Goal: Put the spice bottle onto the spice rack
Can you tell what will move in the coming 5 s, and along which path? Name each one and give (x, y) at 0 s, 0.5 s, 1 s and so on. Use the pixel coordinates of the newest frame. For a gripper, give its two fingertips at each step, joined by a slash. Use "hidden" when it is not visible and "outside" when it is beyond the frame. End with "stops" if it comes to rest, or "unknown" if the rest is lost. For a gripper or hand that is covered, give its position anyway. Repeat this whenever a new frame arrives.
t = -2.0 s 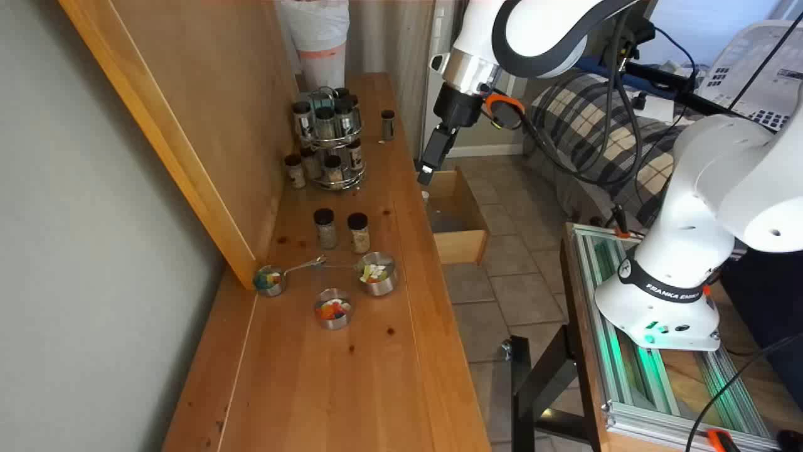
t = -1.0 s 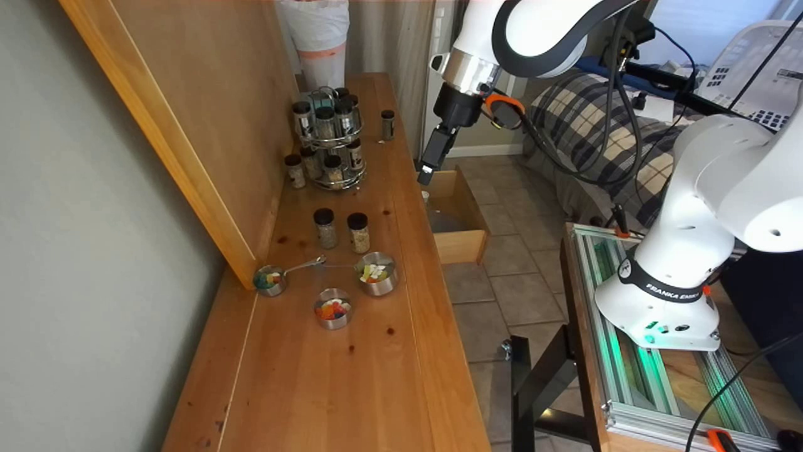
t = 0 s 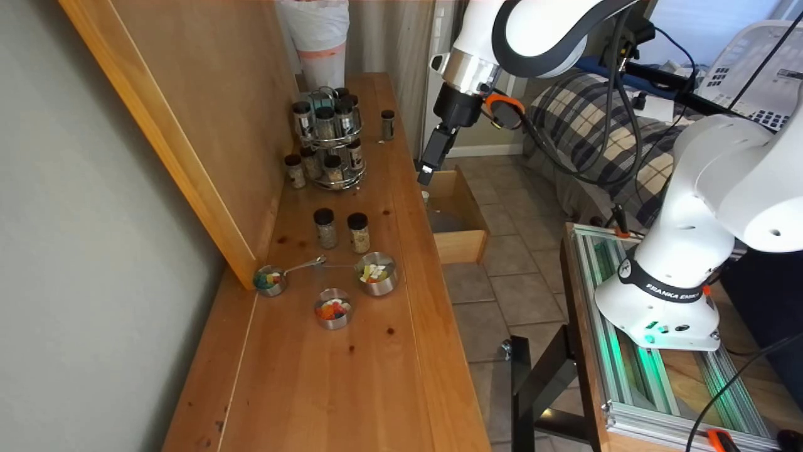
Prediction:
gripper: (433, 169)/(422, 183) (433, 169)/(422, 183) (424, 176)/(407, 189) (410, 197)/(387, 213) (401, 206)/(373, 222) (387, 214)/(359, 230) (379, 216)/(351, 235) (374, 220)/(344, 239) (373, 226)/(344, 246) stops

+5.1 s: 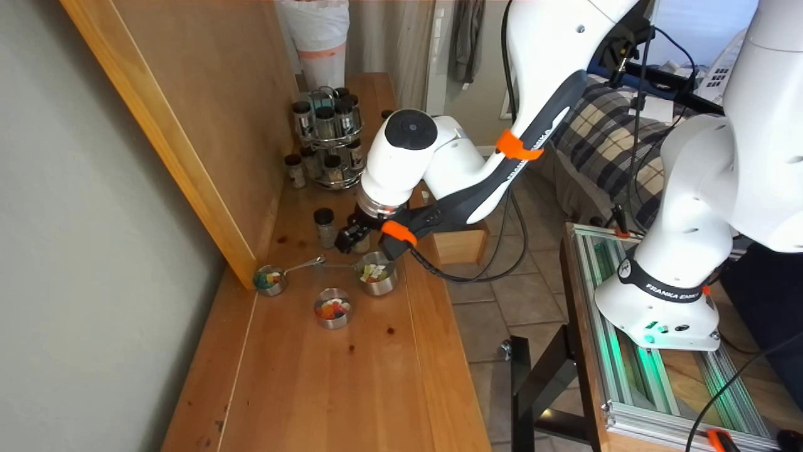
black-capped bottle of tan spice: (359, 232) (359, 232) (359, 231) (362, 214) (366, 168) (370, 164) (374, 159) (375, 155) (369, 154) (363, 153) (361, 154)
gripper: (374, 230)/(345, 251) (372, 224)/(344, 244) (365, 229)/(349, 240) (364, 217)/(349, 226) (373, 166)/(357, 172) (383, 154)/(368, 160) (382, 154)/(367, 160) (380, 154)/(365, 160) (374, 152)/(359, 158) (365, 149)/(351, 153) (366, 153)/(352, 158)

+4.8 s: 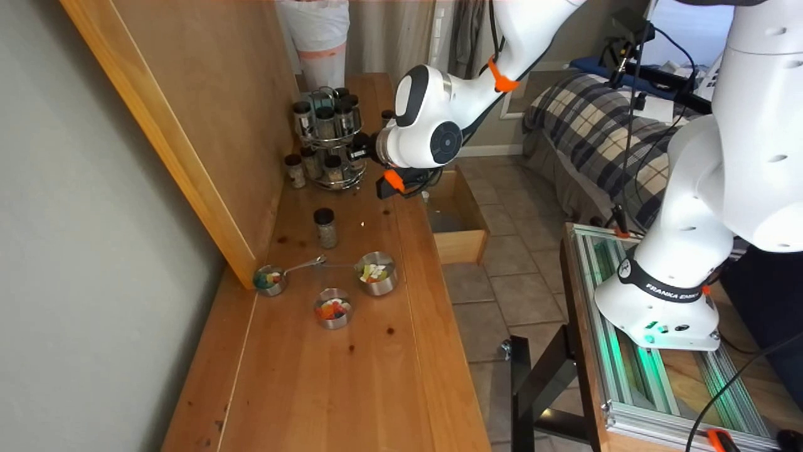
gripper: (363, 148)/(349, 153) (367, 155)/(352, 160) (361, 156)/(346, 160) (361, 161)/(346, 165) (361, 162)/(347, 165) (362, 163)/(348, 167) (372, 170)/(350, 178) (376, 170)/(351, 181) (370, 170)/(344, 181) (387, 197)/(363, 211) (393, 190)/(368, 204)

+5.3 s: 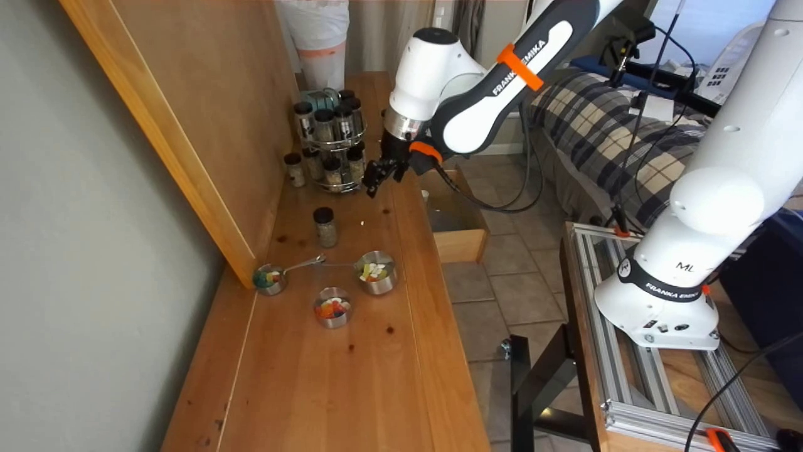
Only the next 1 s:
gripper: (395, 182)/(371, 196) (408, 145)/(387, 158) (426, 118)/(410, 131)

